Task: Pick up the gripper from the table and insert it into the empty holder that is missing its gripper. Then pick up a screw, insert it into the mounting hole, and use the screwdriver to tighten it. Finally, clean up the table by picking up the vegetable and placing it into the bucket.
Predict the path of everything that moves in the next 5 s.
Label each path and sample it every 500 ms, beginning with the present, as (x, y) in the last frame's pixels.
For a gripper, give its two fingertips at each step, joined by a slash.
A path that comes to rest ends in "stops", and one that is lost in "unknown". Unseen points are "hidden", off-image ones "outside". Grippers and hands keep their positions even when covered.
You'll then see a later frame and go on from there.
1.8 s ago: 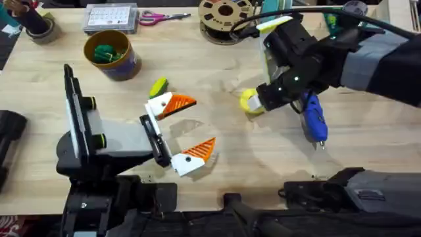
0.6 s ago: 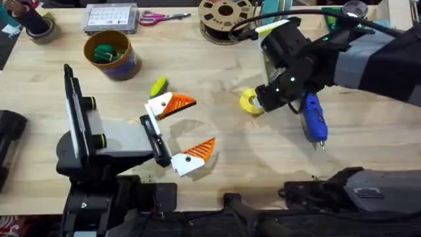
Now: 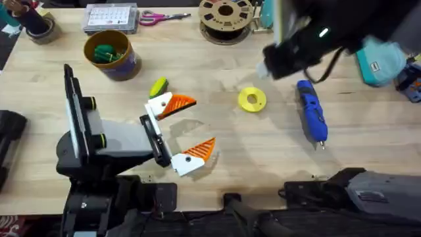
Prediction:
robot's right gripper: (264, 72)/(264, 72) (280, 55)/(280, 55) (249, 36)/(249, 36) (206, 53)/(206, 53) (185, 69)/(185, 69) (180, 73)/(180, 73) (173, 79)/(173, 79) (166, 89)/(166, 89) (162, 95)/(162, 95) stops

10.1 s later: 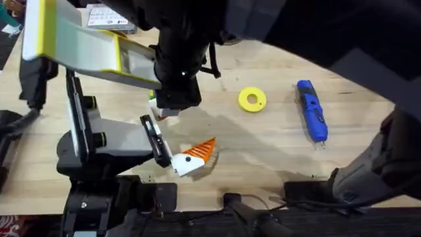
small black screw: hidden hidden hidden hidden (164, 104) (164, 104) (164, 104) (166, 108) (171, 121) stops
robot's left gripper: (197, 105)/(215, 138) (197, 105)/(215, 138) (197, 105)/(215, 138) (197, 105)/(215, 138) (197, 105)/(215, 138) (197, 105)/(215, 138) (197, 105)/(215, 138) (202, 113)/(209, 127) (205, 119)/(205, 119) stops
robot's right gripper: (164, 107)/(164, 107) (165, 112)/(164, 101) (168, 128)/(161, 87) (172, 111)/(167, 64) (189, 94)/(188, 41) (241, 113)/(237, 70) (246, 116)/(236, 75) (246, 116)/(236, 75) (238, 105)/(242, 67) (284, 54)/(321, 35) (294, 62)/(333, 46)

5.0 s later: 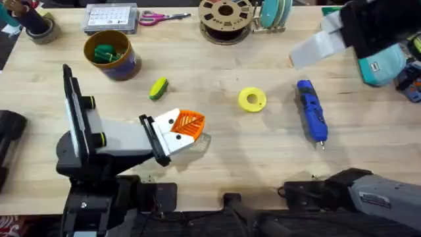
blue electric screwdriver: (313, 113) (313, 113) (313, 113) (313, 113) (313, 113) (313, 113) (313, 112) (313, 111) (317, 89) (330, 32) hidden
robot's right gripper: (294, 62)/(333, 46) (315, 70)/(357, 64) (313, 75)/(353, 70) (298, 94)/(331, 89) (303, 97)/(336, 92) (295, 102)/(324, 98) (292, 106)/(319, 102) (306, 103)/(306, 103) (307, 97)/(307, 97) outside outside

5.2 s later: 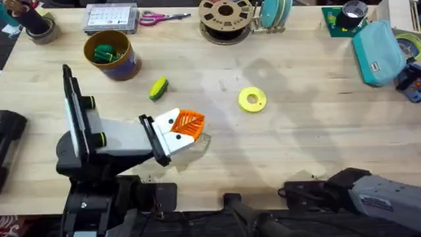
blue electric screwdriver: hidden hidden (166, 0) (160, 7) (160, 12) (148, 20) (134, 30) (130, 36) (131, 40) (131, 44) (128, 47)
robot's right gripper: outside outside outside outside outside outside (85, 12)/(85, 12) (95, 28)/(95, 28) (108, 45)/(108, 45) (109, 54)/(109, 54) (107, 56)/(107, 56)

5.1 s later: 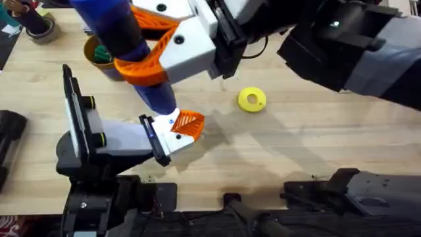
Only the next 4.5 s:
blue electric screwdriver: (128, 48) (127, 50) (127, 52) (127, 52) (132, 53) (139, 54) (139, 56) (137, 61) stops
robot's right gripper: (107, 56)/(107, 56) (107, 59)/(107, 59) (109, 61)/(109, 61) (112, 63)/(112, 63) (117, 63)/(117, 63) (121, 58)/(121, 58) (121, 62)/(121, 62) (120, 67)/(120, 67) stops

